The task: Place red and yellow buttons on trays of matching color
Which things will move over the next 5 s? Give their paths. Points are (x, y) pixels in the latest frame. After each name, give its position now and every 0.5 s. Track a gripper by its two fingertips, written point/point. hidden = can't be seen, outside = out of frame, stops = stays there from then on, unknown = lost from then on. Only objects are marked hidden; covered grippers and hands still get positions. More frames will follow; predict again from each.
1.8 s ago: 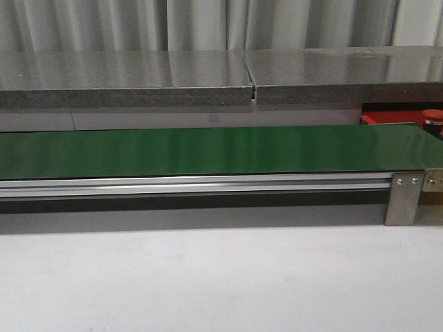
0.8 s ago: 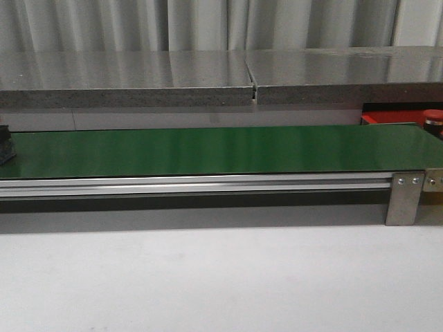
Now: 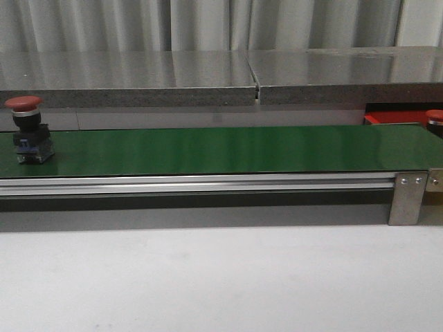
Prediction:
red push button: (30, 130) (52, 129) (74, 129) (96, 129) (119, 128) (141, 128) (164, 128) (186, 127) (209, 127) (232, 126) (254, 126)
yellow push button: hidden hidden hidden hidden hidden hidden hidden (0, 145) (2, 136) (14, 129) (34, 128)
black gripper: outside outside outside outside outside outside outside outside (440, 38)/(442, 31) (372, 47)/(404, 39) (304, 74)/(353, 66)

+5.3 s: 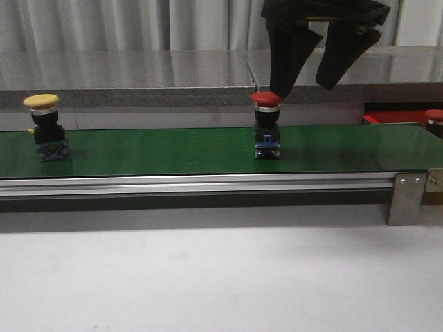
red push button: (267, 125) (289, 124) (310, 100) (415, 76) hidden hidden hidden (442, 133) stops
yellow push button: (47, 128) (69, 127) (91, 127) (113, 126) (136, 126) (156, 126) (179, 125) (202, 124) (225, 124) (248, 124) (271, 123)
black gripper: (281, 96)/(327, 88) (278, 120)/(301, 113) (297, 95)/(321, 91) (402, 69)/(430, 68) outside outside (440, 124)/(442, 121) (435, 137)/(442, 134) (432, 119)/(442, 116) (426, 90)/(442, 86) (407, 71)/(435, 67)

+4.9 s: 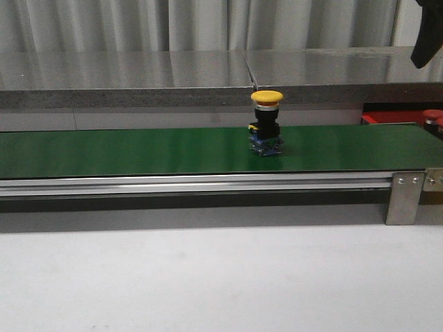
yellow push button: (267, 123) (289, 123) (312, 122) (337, 120) (367, 116) (434, 111) hidden hidden hidden hidden hidden
black gripper: (418, 67)/(442, 63) (363, 85)/(402, 81) (322, 104)/(368, 99) (320, 112)/(364, 106) (348, 105)/(388, 99) (416, 91)/(438, 87) outside outside outside outside outside

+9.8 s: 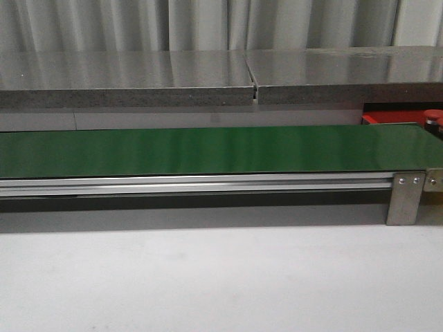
red push button: hidden hidden hidden hidden hidden hidden hidden hidden hidden (6, 129) (24, 126)

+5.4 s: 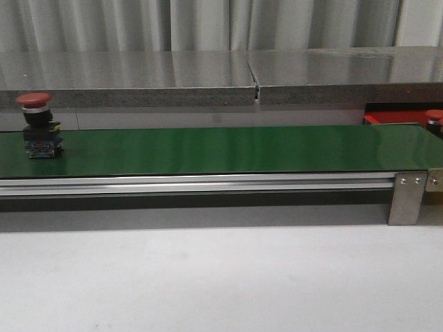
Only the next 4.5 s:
red push button: (40, 126) (61, 125) (86, 125) (109, 124) (132, 124) (154, 124) (176, 123) (197, 123) (219, 122) (241, 122)
yellow push button: hidden hidden hidden hidden hidden hidden hidden hidden (0, 131) (12, 130)
black gripper: outside outside outside outside outside outside outside outside (394, 35)/(442, 30) (325, 52)/(375, 50)

